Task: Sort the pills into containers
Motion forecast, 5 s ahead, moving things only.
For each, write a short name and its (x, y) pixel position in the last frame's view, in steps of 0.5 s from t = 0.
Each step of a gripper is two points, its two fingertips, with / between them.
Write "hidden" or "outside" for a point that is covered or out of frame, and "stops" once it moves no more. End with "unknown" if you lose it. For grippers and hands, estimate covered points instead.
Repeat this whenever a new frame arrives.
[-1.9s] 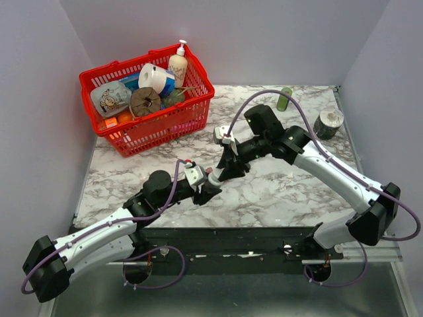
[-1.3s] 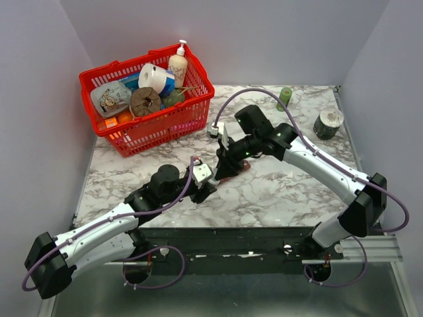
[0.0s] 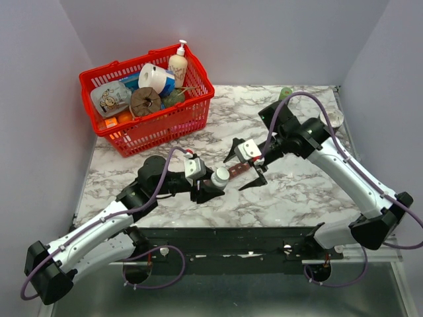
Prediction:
white pill bottle: (217, 180) (217, 180) (217, 181) (216, 182) (212, 178) (209, 175) (209, 174) (213, 177) (216, 180) (216, 180) (210, 176)
robot's left gripper: (223, 179)/(225, 191) (224, 182)/(226, 194) (224, 184)/(226, 196) (222, 183)/(223, 195) (218, 183)/(221, 194) (211, 172)/(216, 182) (213, 167)/(218, 178) (219, 180)/(221, 192) (222, 183)/(223, 194) (221, 183)/(222, 194) (215, 176)/(218, 187)
robot's right gripper: (238, 189)/(224, 163) (232, 190)/(219, 168) (223, 184)/(217, 173) (221, 183)/(215, 173) (216, 183)/(212, 172) (208, 172)/(208, 163) (214, 171)/(209, 148) (232, 187)/(215, 163) (227, 189)/(214, 171) (222, 185)/(214, 174) (214, 179)/(209, 168)

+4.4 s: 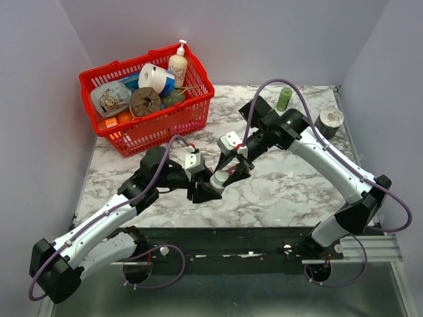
white pill bottle: (217, 181) (211, 176) (203, 167) (206, 173) (211, 179) (212, 180) (207, 169) (208, 171) (214, 180) (213, 175) (208, 166)
robot's left gripper: (222, 183)/(222, 195) (217, 179)/(220, 190) (205, 165)/(212, 174) (209, 167)/(213, 178) (217, 184)/(218, 195) (219, 184)/(219, 195) (207, 164)/(214, 173) (207, 161)/(213, 172) (220, 183)/(220, 194) (220, 182)/(221, 193) (209, 162)/(216, 171)
robot's right gripper: (223, 186)/(214, 173) (217, 181)/(211, 171) (205, 168)/(205, 158) (217, 178)/(211, 153) (227, 190)/(211, 166) (218, 186)/(211, 176) (205, 166)/(205, 156) (212, 169)/(208, 146) (223, 186)/(207, 164) (220, 185)/(212, 175) (208, 166)/(208, 157)

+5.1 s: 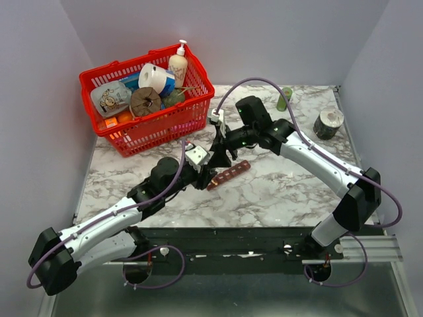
white pill bottle: (208, 164) (211, 174) (218, 182) (216, 180) (209, 171) (212, 175) (216, 181) (211, 177) (209, 166) (211, 168) (217, 178)
robot's left gripper: (209, 162)/(217, 170) (216, 171)/(220, 183) (223, 183)/(224, 195) (219, 177)/(222, 188) (211, 159)/(218, 168) (217, 177)/(219, 189) (221, 182)/(222, 194) (216, 175)/(219, 186) (207, 160)/(215, 167) (214, 161)/(221, 171) (222, 179)/(225, 191)
robot's right gripper: (207, 167)/(208, 155) (227, 171)/(216, 145) (225, 192)/(210, 172) (216, 180)/(212, 170) (206, 165)/(211, 147) (228, 183)/(211, 157) (224, 189)/(213, 174) (214, 178)/(210, 168) (206, 160)/(209, 153) (213, 162)/(213, 142) (232, 192)/(217, 170)

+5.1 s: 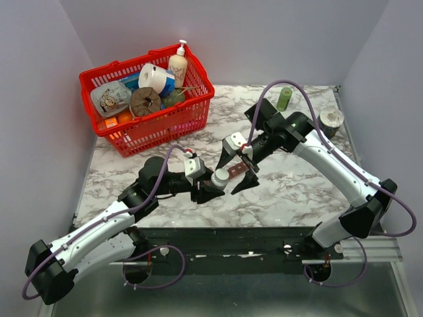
white pill bottle: (218, 180) (215, 178) (207, 165) (205, 168) (216, 181) (215, 183) (213, 173) (240, 164) (285, 145) (297, 139) (305, 143)
robot's left gripper: (223, 180)/(225, 191) (221, 178)/(224, 189) (207, 160)/(216, 167) (206, 162)/(213, 171) (222, 183)/(223, 195) (222, 184)/(223, 196) (211, 168)/(218, 178) (197, 155)/(212, 173) (189, 159)/(204, 175) (188, 161)/(202, 178) (187, 162)/(202, 177)
robot's right gripper: (231, 192)/(216, 170) (220, 181)/(215, 171) (204, 160)/(207, 152) (226, 161)/(221, 136) (228, 194)/(211, 172) (220, 186)/(213, 177) (209, 171)/(207, 161) (232, 160)/(235, 153) (288, 135)/(296, 132) (301, 131)/(310, 129) (301, 133)/(310, 131)

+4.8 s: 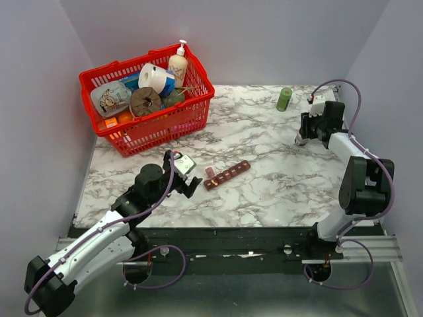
white pill bottle: (301, 137) (313, 156) (325, 174) (333, 185) (334, 184) hidden hidden hidden hidden hidden hidden
robot's left gripper: (187, 162)/(202, 178) (187, 162)/(202, 177) (188, 162)/(202, 179) (190, 165)/(204, 182) (186, 163)/(201, 176) (190, 163)/(201, 165) (192, 161)/(194, 161) (198, 163)/(199, 163) (208, 162)/(208, 162) (211, 167)/(211, 167) (203, 158)/(203, 158)
robot's right gripper: (301, 131)/(310, 129) (313, 148)/(322, 146) (334, 175)/(345, 173) (326, 184)/(345, 179) (305, 180)/(313, 158) (244, 181)/(236, 165) (235, 180)/(227, 166) (234, 180)/(226, 166) (233, 178)/(228, 168) stops

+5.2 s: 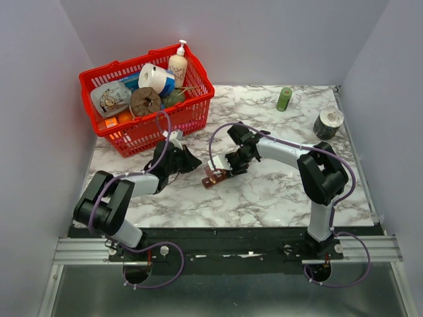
robot's left gripper: (201, 161)/(201, 161) (206, 165)/(206, 165) (213, 171)/(213, 171) (217, 176)/(217, 176) (211, 167)/(211, 167) (182, 164)/(190, 164) (178, 172)/(185, 171) (182, 173)/(190, 172) (194, 177)/(201, 176) (197, 175)/(203, 174) (197, 174)/(202, 173)
robot's right gripper: (231, 176)/(227, 167) (231, 176)/(227, 167) (231, 176)/(227, 167) (231, 176)/(226, 166) (232, 179)/(225, 163) (218, 168)/(218, 166) (211, 182)/(211, 182) (212, 184)/(212, 184) (208, 172)/(208, 172) stops

